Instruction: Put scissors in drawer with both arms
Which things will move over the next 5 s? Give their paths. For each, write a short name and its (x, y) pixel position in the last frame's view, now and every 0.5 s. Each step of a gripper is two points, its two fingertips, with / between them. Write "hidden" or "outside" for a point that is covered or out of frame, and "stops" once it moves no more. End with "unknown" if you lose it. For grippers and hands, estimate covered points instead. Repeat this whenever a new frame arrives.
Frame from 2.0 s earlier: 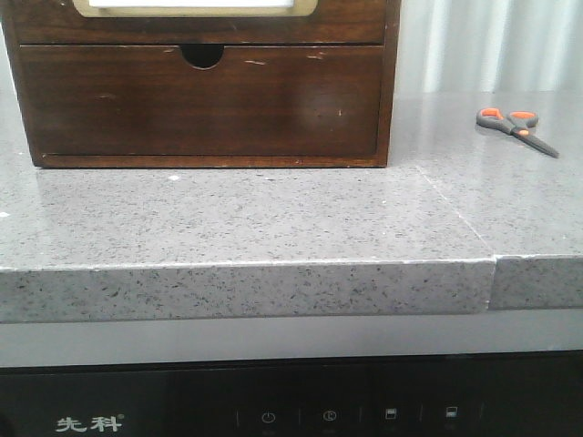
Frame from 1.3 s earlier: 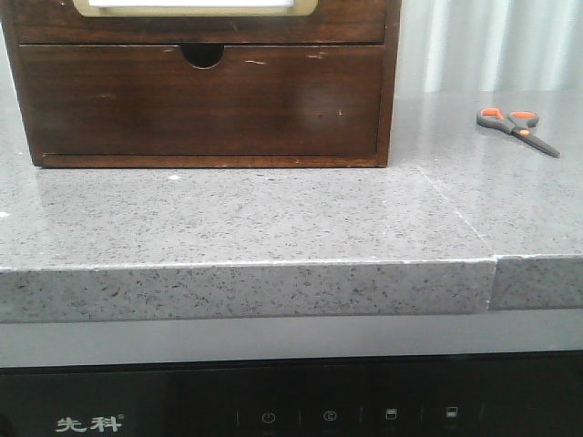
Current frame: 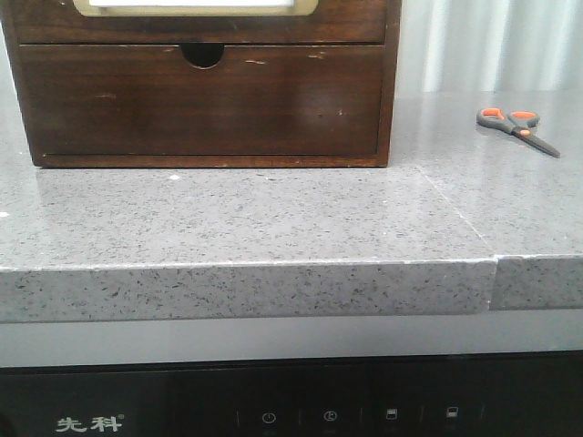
wooden drawer with white handle: (200, 20) (200, 20) (200, 20) (200, 20) (200, 20) (200, 20) (200, 20) (202, 22) (207, 25) (208, 34) (208, 36)
left gripper: outside outside outside (68, 79)/(64, 75) (91, 66)/(86, 61) (115, 47)/(109, 41) (130, 24)/(123, 14) (103, 24)/(95, 12) (40, 26)/(33, 13) (17, 73)/(11, 58) outside

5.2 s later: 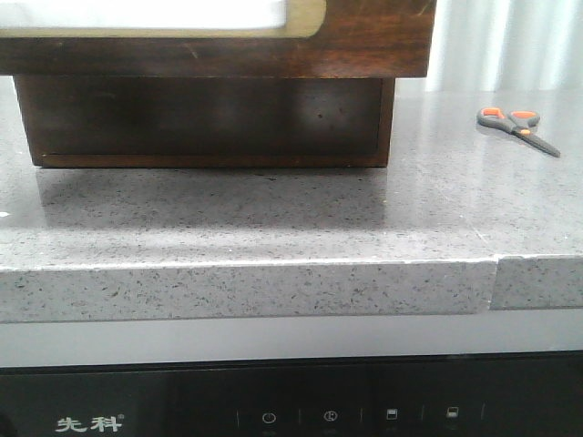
right gripper: outside outside outside outside (528, 111)/(571, 109) (515, 131)/(550, 130) (522, 140)/(542, 139) outside outside outside outside

